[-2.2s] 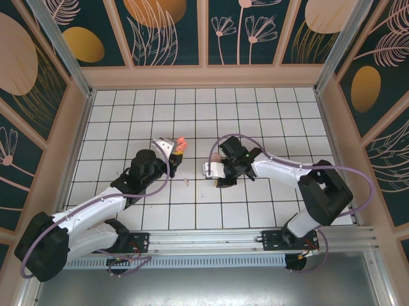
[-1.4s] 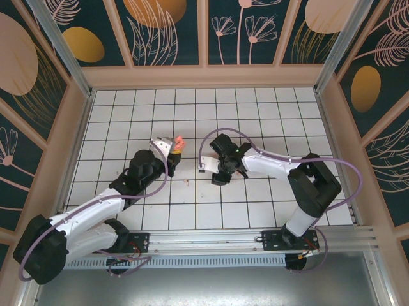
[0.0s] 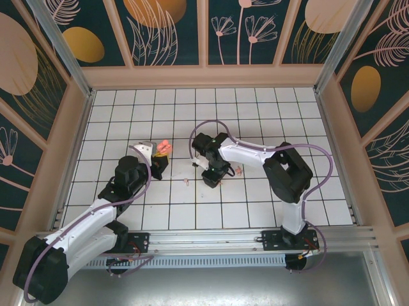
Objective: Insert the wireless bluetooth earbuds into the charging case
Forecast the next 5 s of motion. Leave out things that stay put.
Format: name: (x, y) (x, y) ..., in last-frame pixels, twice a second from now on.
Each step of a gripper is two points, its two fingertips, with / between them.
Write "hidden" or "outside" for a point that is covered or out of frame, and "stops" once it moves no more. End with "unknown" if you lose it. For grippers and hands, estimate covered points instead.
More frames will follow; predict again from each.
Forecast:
pink rectangular charging case: (164, 148) (164, 148) (164, 148) (171, 148) (187, 150) (203, 151) (212, 151) (212, 150) (211, 150) stops
pink earbud: (219, 182) (219, 182) hidden hidden hidden hidden (214, 152) stops
robot's left gripper: (164, 153)/(166, 154) (164, 153)/(166, 154) (163, 153)/(166, 154) (166, 154)/(169, 155) (188, 158)/(190, 160) (208, 156)/(209, 159) (211, 156)/(212, 159) (211, 155)/(212, 158) (211, 154)/(212, 157) stops
robot's right gripper: (213, 184)/(217, 178) (214, 186)/(218, 180) (215, 186)/(218, 182) (213, 178)/(215, 175) (214, 151)/(216, 148) (216, 154)/(218, 150) (213, 153)/(214, 149) (213, 153)/(214, 149) (213, 151)/(214, 147) (217, 151)/(218, 147) (213, 154)/(214, 150)

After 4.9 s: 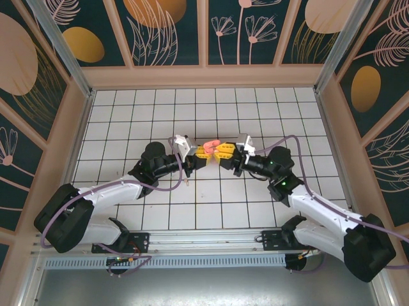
pink earbud: (215, 150) (210, 149) (209, 150) (209, 151) stops
robot's right gripper: (215, 153)/(216, 149) (209, 152)/(210, 148) (208, 153)/(209, 149) (208, 156)/(210, 151) (209, 157)/(211, 149) (213, 155)/(219, 141) (213, 153)/(223, 138) (211, 152)/(221, 139) (215, 148)/(225, 137) (214, 152)/(223, 137) (212, 154)/(221, 139)

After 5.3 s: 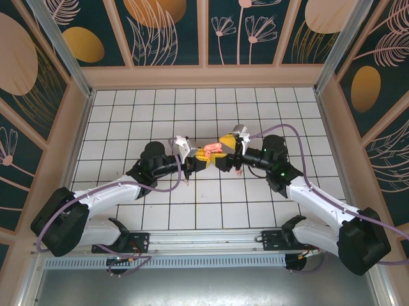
pink rectangular charging case: (213, 149) (213, 149) (213, 150) (212, 149) (210, 149) (207, 151) stops
pink earbud: (239, 169) (239, 169) (239, 169) (239, 169) (239, 169) (239, 169) (239, 169) hidden (236, 174) (232, 177) (231, 173)
pale pink earbud: (238, 172) (238, 172) (238, 172) (238, 172) (238, 172) (238, 172) (238, 172) (238, 173) (239, 176) (238, 180) (238, 180)
robot's left gripper: (210, 155)/(211, 157) (210, 155)/(211, 157) (210, 155)/(211, 158) (210, 155)/(212, 158) (206, 153)/(208, 156) (204, 155)/(206, 157) stops
robot's right gripper: (211, 155)/(220, 140) (212, 152)/(222, 139) (213, 152)/(223, 139) (214, 154)/(222, 140) (229, 146)/(241, 143) (233, 159)/(245, 159) (233, 164)/(244, 165) (230, 167)/(239, 168) (228, 171)/(237, 172) (226, 174)/(235, 175) (230, 167)/(241, 169)

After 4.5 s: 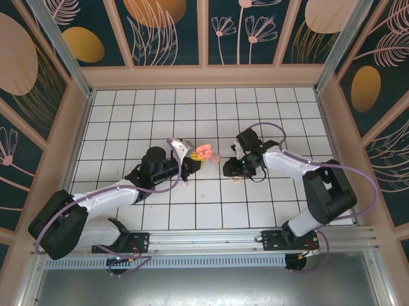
robot's right gripper: (226, 174)/(235, 175) (230, 167)/(241, 169) (228, 171)/(238, 172) (221, 172)/(229, 173) (217, 166)/(226, 167) (216, 166)/(225, 166) (220, 171)/(229, 170) (225, 175)/(235, 175) (225, 173)/(235, 171) (225, 177)/(233, 175) (228, 176)/(233, 175)

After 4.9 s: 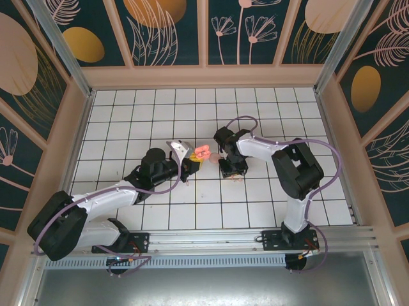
pink rectangular charging case: (203, 152) (203, 153) (208, 156) (211, 157) (211, 155) (210, 153) (210, 152) (210, 151) (212, 154) stops
pink earbud: (199, 155) (199, 156) (205, 158) (208, 159) (208, 157) (207, 155) (207, 154) (206, 153) (208, 156) (208, 156) hidden
pink earbud: (233, 177) hidden hidden hidden hidden hidden hidden hidden (215, 154) (215, 156) hidden
robot's left gripper: (200, 157)/(202, 159) (200, 158)/(202, 160) (205, 161)/(206, 163) (209, 161)/(210, 163) (210, 159)/(211, 161) stops
robot's right gripper: (228, 176)/(233, 175) (225, 166)/(230, 165) (223, 150)/(228, 149) (215, 146)/(220, 144) (214, 150)/(218, 149) (215, 150)/(220, 148) (212, 153)/(219, 149) (211, 151)/(221, 146) (216, 145)/(224, 141) (212, 148)/(217, 146) (223, 142)/(229, 140)

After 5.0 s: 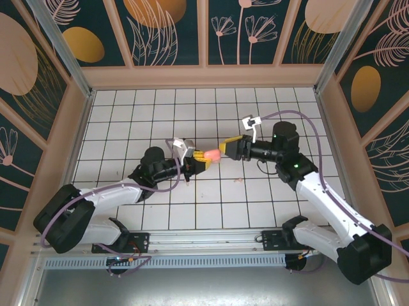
pink rectangular charging case: (212, 155) (233, 147) (253, 158) (255, 165) stops
round pink charging case: (215, 158) (215, 158) hidden hidden hidden (215, 158) (215, 158) (215, 158) hidden (210, 162) (216, 168)
robot's left gripper: (209, 157)/(210, 159) (230, 148)/(231, 149) (250, 160)/(252, 160) (251, 167)/(255, 166) (241, 162)/(250, 163) (211, 147)/(222, 149) (208, 152)/(220, 155) (208, 156)/(220, 159) (208, 157)/(216, 160) (206, 158)/(212, 163) (214, 165)/(218, 173)
robot's right gripper: (220, 145)/(225, 142) (258, 136)/(267, 141) (264, 142)/(274, 146) (268, 144)/(278, 149) (268, 146)/(279, 151) (268, 146)/(278, 151) (267, 146)/(277, 151) (267, 146)/(277, 151) (265, 147)/(275, 151) (247, 150)/(254, 153) (227, 164)/(234, 165)

